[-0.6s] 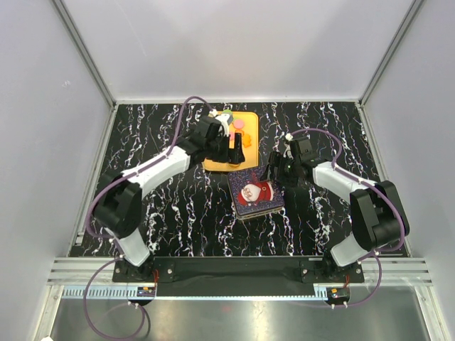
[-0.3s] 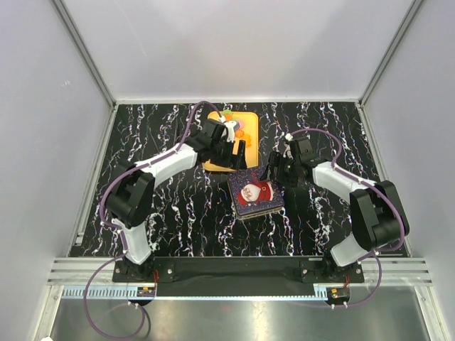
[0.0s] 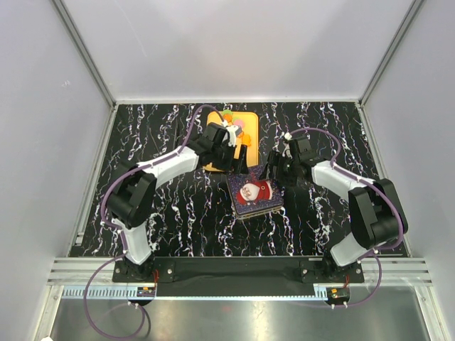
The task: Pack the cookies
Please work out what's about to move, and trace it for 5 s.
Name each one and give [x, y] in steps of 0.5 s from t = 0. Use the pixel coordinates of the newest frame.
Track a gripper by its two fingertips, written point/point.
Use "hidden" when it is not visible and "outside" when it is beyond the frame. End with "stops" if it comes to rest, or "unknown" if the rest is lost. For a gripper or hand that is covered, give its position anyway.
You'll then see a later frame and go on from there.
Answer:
robot's left gripper: [231, 169]/[248, 173] [229, 181]/[245, 184] [229, 189]/[243, 190] [231, 189]/[243, 189] [231, 186]/[241, 187] [217, 176]/[229, 176] [245, 177]/[245, 177] [247, 190]/[247, 190] [254, 173]/[254, 173] [244, 193]/[244, 193] [244, 181]/[244, 181]

